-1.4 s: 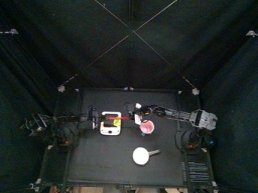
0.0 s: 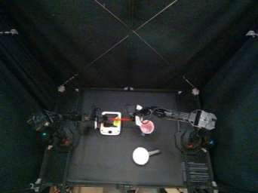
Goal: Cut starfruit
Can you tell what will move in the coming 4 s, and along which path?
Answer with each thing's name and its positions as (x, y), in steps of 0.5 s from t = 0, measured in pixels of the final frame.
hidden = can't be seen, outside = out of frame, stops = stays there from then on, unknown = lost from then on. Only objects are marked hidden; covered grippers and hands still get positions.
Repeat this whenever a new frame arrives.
starfruit slice: (117, 124) (117, 124) (117, 124) (117, 124) (116, 126) (116, 128) (116, 132) (117, 140) (118, 144)

